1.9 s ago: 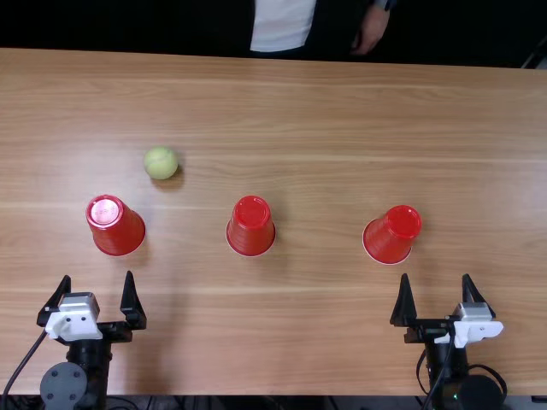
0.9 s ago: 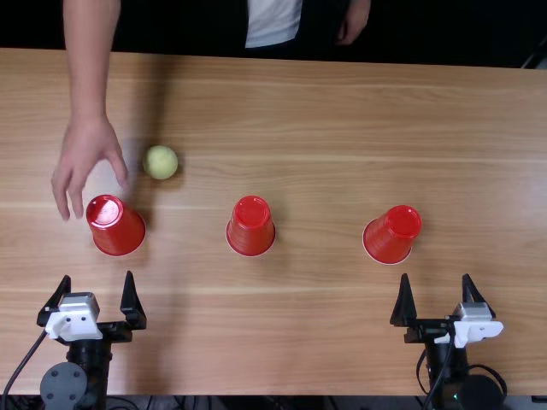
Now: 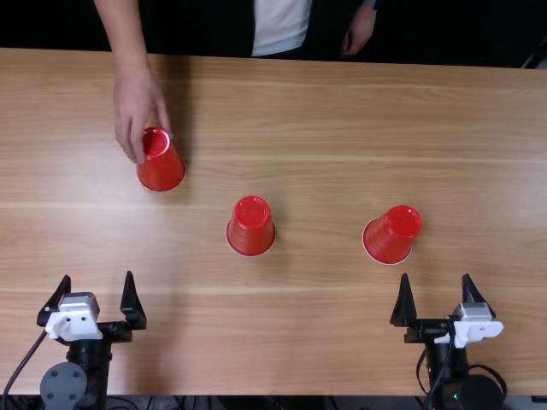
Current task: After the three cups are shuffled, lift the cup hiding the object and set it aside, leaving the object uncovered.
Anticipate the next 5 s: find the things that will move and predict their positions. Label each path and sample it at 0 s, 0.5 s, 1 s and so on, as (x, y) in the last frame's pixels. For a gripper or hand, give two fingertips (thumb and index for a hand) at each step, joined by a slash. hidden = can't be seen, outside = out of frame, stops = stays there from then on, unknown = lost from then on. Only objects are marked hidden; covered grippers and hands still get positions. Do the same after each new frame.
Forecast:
red plastic cup: (160, 161) (129, 201) (120, 213) (116, 225) (165, 251) (258, 243) (259, 227) (259, 227) (265, 234) (306, 251) (397, 240)
red plastic cup: (250, 226) (250, 226) (250, 226) (248, 224) (209, 199) (134, 210) (125, 221) stops
red plastic cup: (391, 235) (391, 235) (391, 235) (391, 235) (391, 235) (391, 235) (391, 235) (391, 235) (386, 230) (349, 214) (260, 220)
hand on the left: (169, 138)/(141, 162) (134, 174)/(103, 202) (125, 172)/(105, 202) (121, 169)/(113, 200) (168, 190)/(166, 229) (253, 188)/(265, 220) (250, 159)/(261, 189) (223, 100)/(227, 117) (264, 147)/(261, 177) (314, 196)/(318, 232) (408, 191)/(416, 217)
hand on the right: (344, 49)/(344, 55) (348, 40)/(348, 45) (300, 96)/(306, 117) (251, 152)/(260, 188) (214, 147)/(207, 180) (141, 148)/(119, 181) (153, 146)/(133, 174) (307, 99)/(311, 124) (374, 142)/(390, 179) (347, 161)/(349, 194) (263, 160)/(253, 194)

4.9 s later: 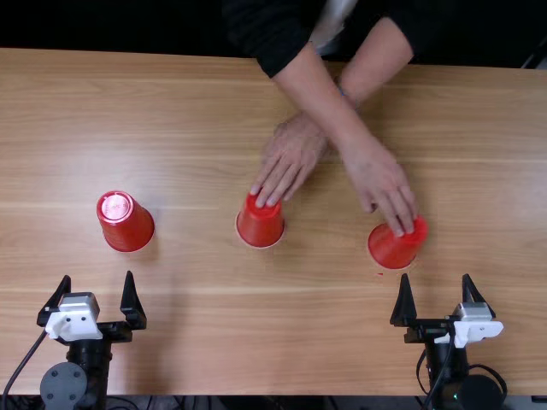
red plastic cup: (397, 242) (397, 229) (390, 227) stops
red plastic cup: (260, 219) (258, 229) stops
hand on the left: (407, 192)/(416, 219) (415, 184)/(415, 206) (329, 50)/(322, 74) (182, 15)/(175, 22) (160, 20)/(156, 33) (176, 28)/(171, 42) (185, 32)/(179, 45) (193, 34)/(186, 46) (196, 36)/(189, 48) stops
hand on the right: (264, 158)/(253, 192) (257, 170)/(250, 206) (340, 65)/(333, 86) (397, 22)/(396, 29) (352, 35)/(351, 42) (361, 44)/(358, 51) (367, 48)/(363, 55) (372, 51)/(368, 58) stops
robot's left gripper: (71, 275)/(129, 272) (71, 275)/(130, 272) (71, 275)/(129, 272) (71, 275)/(129, 272) (62, 274)/(124, 271) (42, 265)/(113, 265) (30, 247)/(106, 250) (38, 251)/(110, 256) (42, 267)/(113, 268) stops
robot's right gripper: (405, 273)/(464, 273) (405, 273)/(464, 273) (405, 273)/(464, 273) (405, 273)/(464, 273) (409, 273)/(469, 272) (432, 267)/(500, 267) (439, 249)/(510, 249) (425, 251)/(490, 251) (416, 255)/(478, 252) (407, 227)/(465, 225) (381, 211)/(434, 205)

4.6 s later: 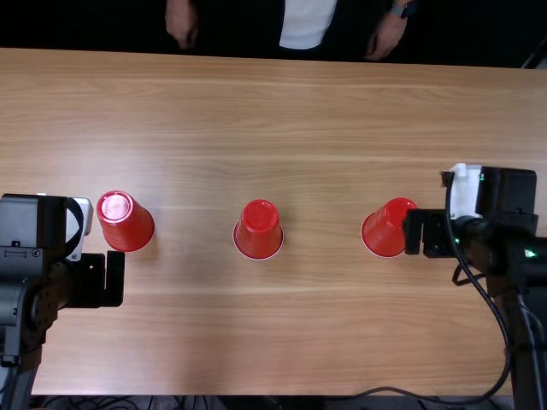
red plastic cup: (390, 227) (390, 227) (390, 227) (396, 222) (402, 216) (418, 222) (440, 262) (454, 277) (450, 271) stops
yellow-green tennis ball: hidden hidden hidden hidden (385, 233) (380, 223) (375, 212) stops
robot's left gripper: (43, 268)/(113, 268) (42, 268)/(113, 268) (42, 272)/(113, 273) (42, 273)/(113, 273) (42, 273)/(113, 274) (41, 274)/(112, 274) (36, 283)/(109, 282) (34, 292)/(107, 292) (34, 292)/(107, 292) (34, 293)/(107, 292) (32, 302)/(106, 301)
robot's right gripper: (401, 220)/(457, 217) (379, 210)/(431, 205) (372, 218)/(421, 213) (378, 219)/(413, 216) (384, 219)/(415, 216) (403, 214)/(439, 210) (439, 266)/(474, 267) (443, 270)/(478, 272) (435, 274)/(483, 276) (446, 264)/(505, 265) (395, 258)/(454, 249)

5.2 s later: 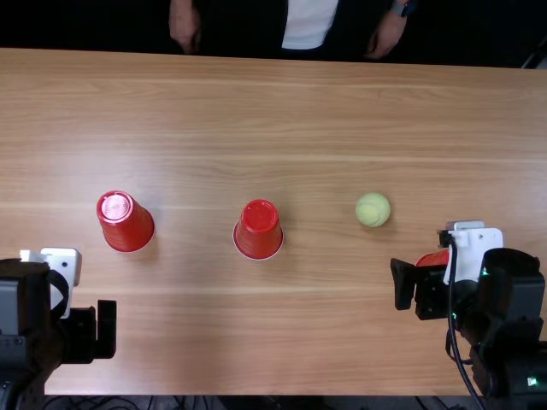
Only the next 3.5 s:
robot's left gripper: (34, 307)/(107, 307) (37, 339)/(108, 338) (47, 343)/(115, 340) (45, 334)/(112, 328) (49, 283)/(115, 278) (72, 272)/(132, 272) stops
robot's right gripper: (392, 260)/(451, 253) (399, 289)/(460, 281) (401, 321)/(463, 312) (401, 329)/(463, 322) (419, 287)/(486, 282) (405, 272)/(467, 268) (399, 273)/(458, 269) (399, 273)/(458, 269)

